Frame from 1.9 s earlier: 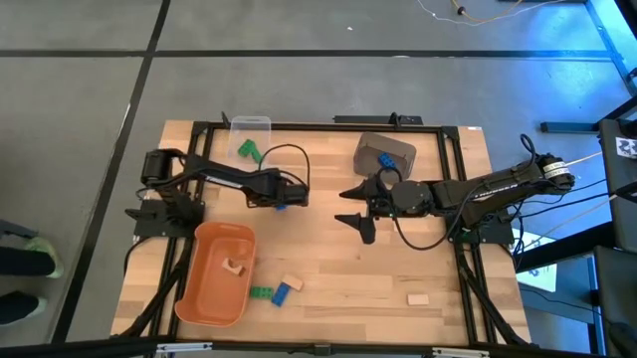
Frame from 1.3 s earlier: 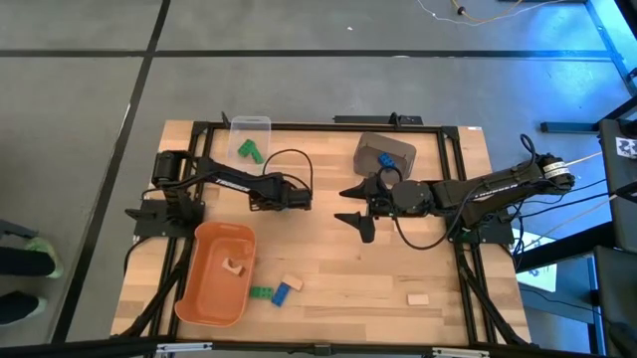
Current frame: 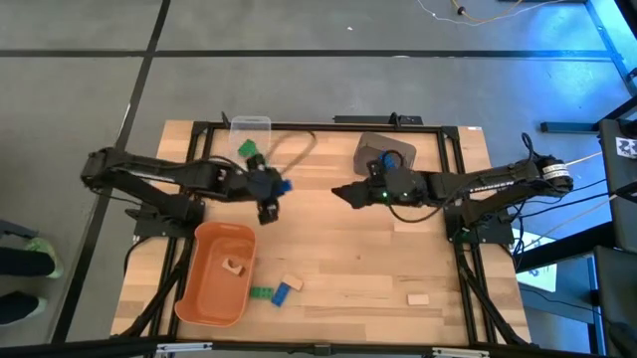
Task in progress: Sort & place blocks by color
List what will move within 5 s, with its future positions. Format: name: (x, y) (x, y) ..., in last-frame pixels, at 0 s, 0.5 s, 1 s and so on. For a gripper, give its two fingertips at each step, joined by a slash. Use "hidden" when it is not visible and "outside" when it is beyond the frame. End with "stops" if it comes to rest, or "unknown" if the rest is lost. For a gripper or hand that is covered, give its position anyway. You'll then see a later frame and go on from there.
small blue brick: (285, 186) hidden hidden (325, 196) (345, 184) (375, 163) hidden hidden hidden (376, 167) (376, 167)
robot's left gripper: (282, 184)/(284, 192) (315, 201)/(316, 210) (317, 199)/(318, 207) (316, 191)/(318, 207) (289, 172)/(294, 193) (263, 154)/(272, 171) stops
robot's right gripper: (332, 191)/(341, 188) (313, 202)/(323, 202) (314, 202)/(319, 202) (315, 203)/(317, 202) (351, 185)/(355, 183) (379, 157)/(383, 156) (376, 154)/(381, 152) (371, 167)/(377, 164) (375, 162)/(391, 157) (371, 189)/(380, 176) (369, 187)/(374, 170)

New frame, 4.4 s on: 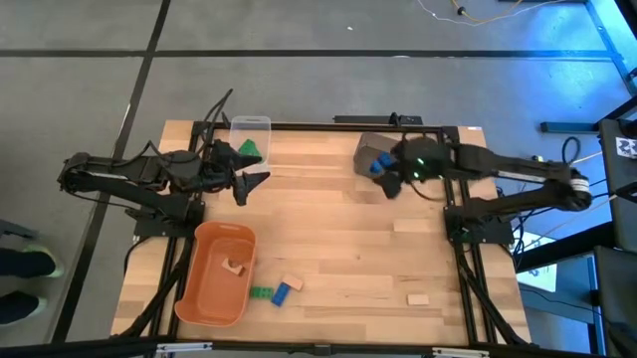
robot's right gripper: (372, 181)/(384, 169) (369, 187)/(375, 170) (385, 254)/(384, 234) (425, 313)/(423, 288) (425, 323)/(424, 298) (428, 315)/(427, 290) (424, 308)/(419, 284) (419, 313)/(414, 290) (419, 309)/(415, 286) (418, 301)/(417, 292) (399, 285)/(400, 277)

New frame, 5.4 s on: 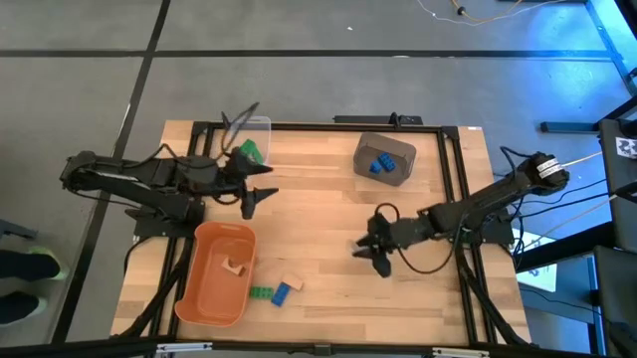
rectangular wooden block: (356, 248) (302, 241) (246, 249) (236, 250) (226, 252) (216, 254) stops
robot's left gripper: (274, 170)/(279, 189) (283, 174)/(289, 191) (289, 168)/(294, 184) (290, 173)/(293, 189) (289, 165)/(293, 181) (286, 160)/(291, 174) (288, 177)/(290, 195) (295, 193)/(295, 210) (308, 254)/(301, 275) (303, 271)/(295, 290) (304, 272)/(296, 291)
robot's right gripper: (354, 255)/(354, 248) (300, 246)/(301, 238) (244, 256)/(245, 247) (234, 257)/(240, 240) (280, 261)/(278, 234) (363, 252)/(365, 229) (365, 217)/(364, 201) (365, 215)/(365, 198) (364, 217)/(364, 200) stops

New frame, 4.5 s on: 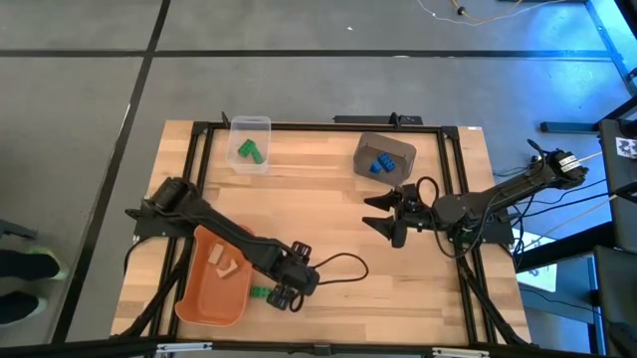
rectangular wooden block: hidden hidden hidden hidden (297, 182) (282, 191) (282, 191) (278, 190) (275, 190) (272, 188) (268, 192)
robot's left gripper: (303, 271)/(295, 290) (304, 272)/(296, 291) (303, 275)/(300, 282) (312, 237)/(311, 244) (303, 175)/(304, 182) (288, 182)/(287, 188) (288, 182)/(287, 189) (288, 187)/(286, 194) (283, 187)/(281, 193) (279, 179)/(278, 186) (279, 181)/(277, 188)
robot's right gripper: (363, 219)/(364, 202) (362, 220)/(364, 202) (362, 220)/(364, 202) (363, 219)/(364, 202) (363, 219)/(364, 202) (363, 219)/(364, 202) (363, 219)/(364, 202) (363, 219)/(364, 202) (363, 219)/(364, 202) (362, 222)/(364, 206) (363, 204)/(368, 192)

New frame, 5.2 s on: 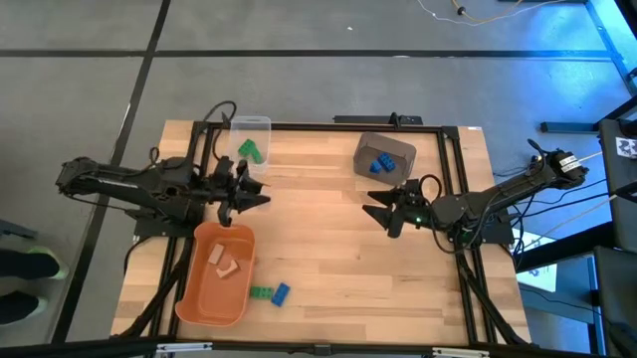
rectangular wooden block: (266, 194) (223, 243) (208, 277) (216, 291) stops
wooden arch block: (228, 268) (228, 268) (228, 268) hidden (236, 248) hidden hidden hidden hidden (236, 248) hidden
robot's left gripper: (273, 191)/(270, 198) (234, 243)/(232, 248) (218, 260)/(218, 270) (218, 260)/(221, 272) (244, 255)/(246, 266) (259, 246)/(259, 259) (265, 236)/(266, 249) (270, 233)/(270, 245) (281, 257)/(279, 273) (293, 273)/(300, 288) (285, 285)/(297, 296)

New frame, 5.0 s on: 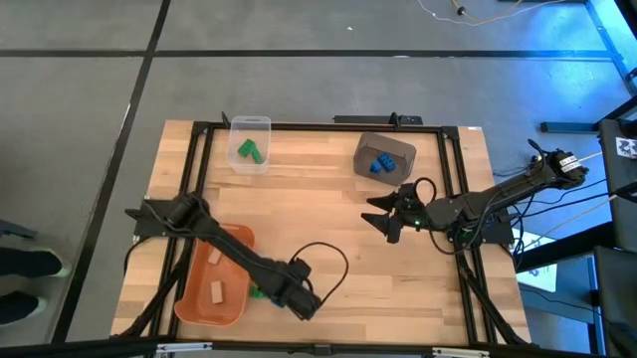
long blue brick: (281, 294) hidden hidden hidden hidden hidden hidden hidden hidden hidden (296, 241)
robot's left gripper: (285, 285)/(297, 296) (286, 290)/(297, 302) (286, 287)/(298, 298) (286, 287)/(298, 298) (283, 292)/(295, 304) (303, 278)/(306, 295) (306, 276)/(313, 291) (291, 274)/(302, 287) (287, 272)/(297, 284) (292, 268)/(296, 276) (279, 227)/(283, 236)

